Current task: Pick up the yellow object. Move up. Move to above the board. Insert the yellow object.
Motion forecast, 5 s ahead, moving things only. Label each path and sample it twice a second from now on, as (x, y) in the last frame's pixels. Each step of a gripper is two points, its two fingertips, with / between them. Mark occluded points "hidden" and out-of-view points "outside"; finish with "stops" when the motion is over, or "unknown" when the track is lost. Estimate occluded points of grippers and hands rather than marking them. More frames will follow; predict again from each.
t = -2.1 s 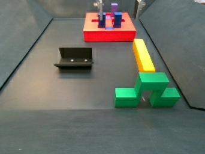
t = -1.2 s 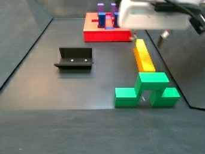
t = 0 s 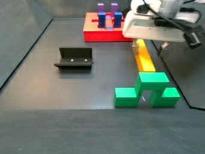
yellow bar: (143, 57) (143, 57) (147, 58) (146, 57) (148, 58) (149, 58) (154, 45) (166, 16) hidden hidden hidden
gripper: (135, 53)/(157, 56) (133, 56)/(155, 58) (140, 59)/(149, 59) (139, 58)/(148, 59) (140, 59)/(150, 60) (142, 59)/(151, 60) (145, 52)/(155, 52) (154, 19)/(166, 20) outside outside outside

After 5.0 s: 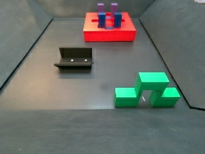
yellow bar: hidden hidden hidden (114, 0) (114, 1) (113, 3) (112, 4) (112, 4) (112, 6) (110, 5) (109, 11)
gripper: outside outside outside outside outside (106, 3)/(114, 2) (105, 4)/(113, 4) (106, 5)/(114, 5) (106, 7)/(113, 7) (104, 7)/(112, 7) (103, 10)/(111, 10)

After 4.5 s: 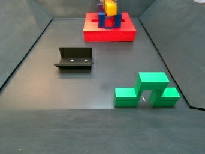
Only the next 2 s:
yellow bar: (110, 5) (109, 11) (109, 16) (109, 18) (109, 18)
gripper: (104, 7)/(112, 7) (103, 10)/(111, 10) (104, 18)/(111, 17) (104, 19)/(111, 18) (104, 19)/(111, 19)

